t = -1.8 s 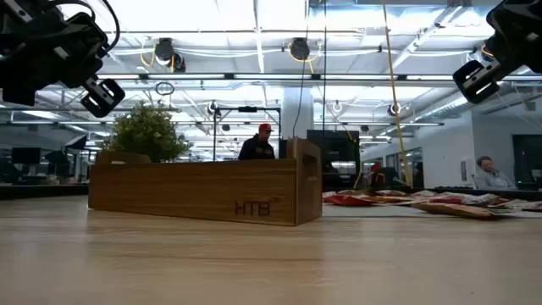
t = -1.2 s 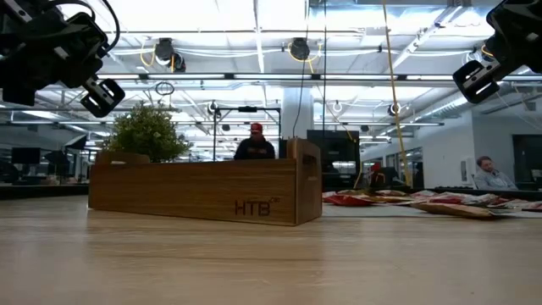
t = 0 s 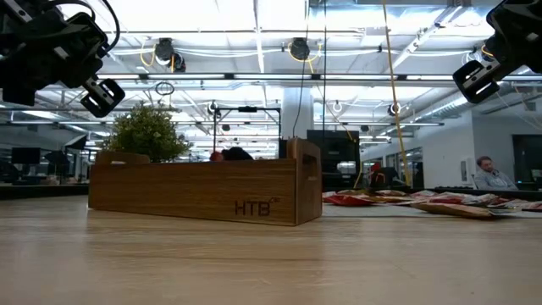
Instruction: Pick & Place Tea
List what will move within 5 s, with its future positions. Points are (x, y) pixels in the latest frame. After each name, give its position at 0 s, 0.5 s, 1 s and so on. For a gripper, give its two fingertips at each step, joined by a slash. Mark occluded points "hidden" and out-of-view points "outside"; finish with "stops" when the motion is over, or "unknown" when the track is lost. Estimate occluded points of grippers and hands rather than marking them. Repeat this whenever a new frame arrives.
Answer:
robot's right gripper: (505, 26)/(504, 27) (504, 26)/(504, 27) (504, 26)/(504, 27) (504, 26)/(504, 27) (504, 26)/(504, 27) (472, 40)/(471, 40) (443, 51)/(437, 57) (474, 124)/(429, 119) (463, 182)/(446, 180) (524, 210)/(523, 209) (460, 178)/(460, 178)

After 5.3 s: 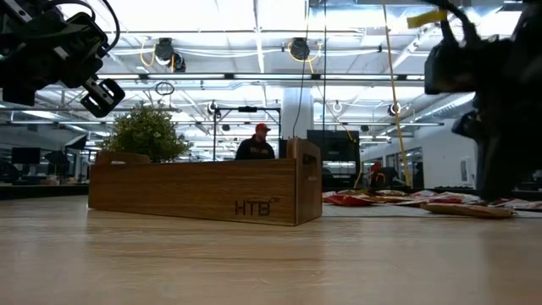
brown tea packet with dark label: (467, 210) (466, 209) (461, 208) (455, 206) (456, 206) (483, 210) (518, 216) (513, 215) (513, 215) (515, 216) (521, 216)
red tea packet: (440, 200) (440, 200) (435, 200) (429, 200) stops
robot's right gripper: (494, 202)/(494, 202) (527, 234)/(527, 234) (485, 195)/(485, 195) (428, 185)/(427, 185) (436, 200)/(435, 198) (469, 214)/(469, 214) (455, 76)/(455, 77) outside outside outside/(539, 210) outside

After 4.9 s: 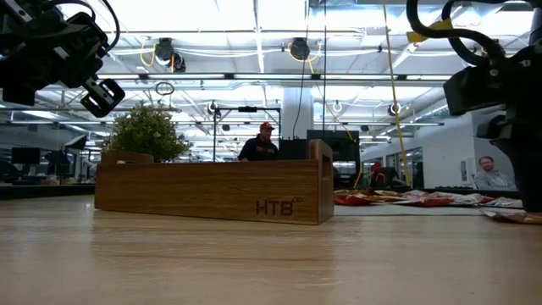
brown tea packet with dark label: (522, 217) (505, 198) (418, 119) (321, 74) (285, 84) (272, 99) (270, 100) (270, 99) (270, 99) (267, 93) (253, 86)
robot's left gripper: (96, 38)/(89, 30) (96, 38)/(89, 30) (96, 38)/(89, 30) (95, 39)/(90, 30) (141, 60)/(137, 53) (162, 91)/(162, 87) (181, 96)/(183, 87) (257, 90)/(263, 67) (273, 98)/(281, 79) (270, 103)/(273, 96) (257, 55)/(257, 55)
robot's right gripper: outside outside (404, 102)/(403, 101) (320, 78)/(320, 77) (290, 96)/(289, 94) (277, 112)/(277, 110) (271, 109)/(272, 107) (273, 107)/(273, 106) (275, 108)/(275, 107) (275, 109)/(275, 107) (273, 115)/(276, 113)

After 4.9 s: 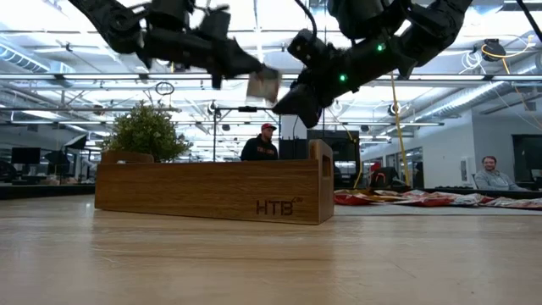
brown tea packet with dark label: (264, 86) (208, 90) (171, 101) (174, 129) (177, 156) (169, 175) stops
robot's left gripper: (265, 65)/(265, 65) (198, 59)/(197, 59) (165, 77)/(165, 77) (174, 102)/(174, 102) (184, 130)/(183, 130) (202, 122)/(194, 122) (213, 80)/(205, 77) (209, 65)/(200, 61) (209, 88)/(202, 87) (209, 94)/(203, 92) (209, 94)/(203, 92)
robot's right gripper: (273, 112)/(275, 110) (266, 117)/(270, 116) (267, 117)/(272, 116) (266, 113)/(270, 112) (266, 113)/(271, 112) (266, 113)/(271, 112) (257, 100)/(261, 100) (242, 68)/(243, 69) (215, 124)/(217, 130) (192, 134)/(198, 148) (181, 149)/(189, 162)

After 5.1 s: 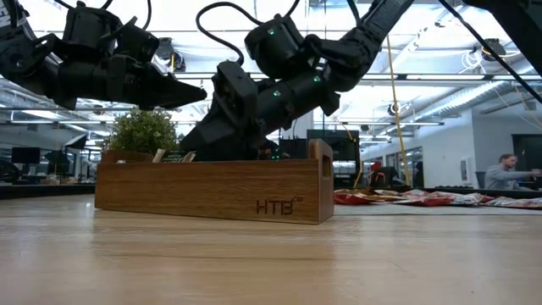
brown tea packet with dark label: (169, 175) (168, 164) (167, 154) (170, 148) (175, 169) stops
orange-brown tea packet: (449, 197) (449, 197) (449, 197) (449, 197) (449, 197) (449, 197) (449, 197) (449, 197) (443, 196) (432, 195) (426, 195)
robot's left gripper: (209, 94)/(203, 92) (209, 94)/(203, 92) (209, 94)/(203, 92) (209, 94)/(203, 92) (209, 94)/(203, 92) (208, 91)/(201, 87) (209, 89)/(202, 89) (202, 85)/(197, 82) (202, 88)/(198, 86) stops
robot's right gripper: (182, 150)/(188, 161) (182, 150)/(182, 150) (197, 137)/(197, 137) (196, 133)/(197, 133) (187, 131)/(193, 130) (211, 110)/(216, 110) (341, 138)/(342, 135) (432, 160)/(437, 161) (476, 194)/(483, 195) (436, 177)/(442, 181) (403, 151)/(401, 152)

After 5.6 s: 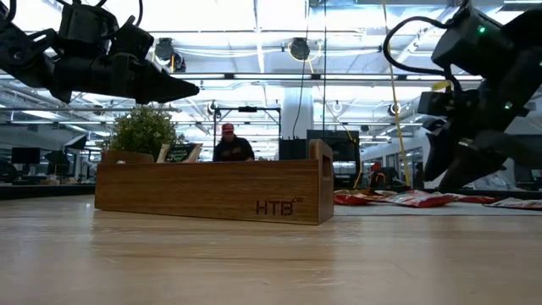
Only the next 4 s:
orange-brown tea packet: (420, 196) (419, 196) (417, 196) (402, 180) (351, 118) (326, 103) (321, 100) stops
red tea packet: (424, 200) (426, 201) (424, 201) (413, 201) (403, 202) stops
robot's left gripper: (202, 89)/(198, 87) (202, 89)/(198, 87) (202, 89)/(198, 87) (202, 89)/(198, 87) (231, 77)/(229, 64) (294, 80)/(297, 66) (314, 89)/(319, 77) (307, 99)/(314, 92) (310, 95)/(316, 86)
robot's right gripper: (441, 188)/(426, 178) (444, 206)/(429, 198) (442, 207)/(436, 203) (419, 186)/(419, 185) (345, 113)/(345, 113) (325, 108)/(325, 108) (325, 105)/(325, 105) stops

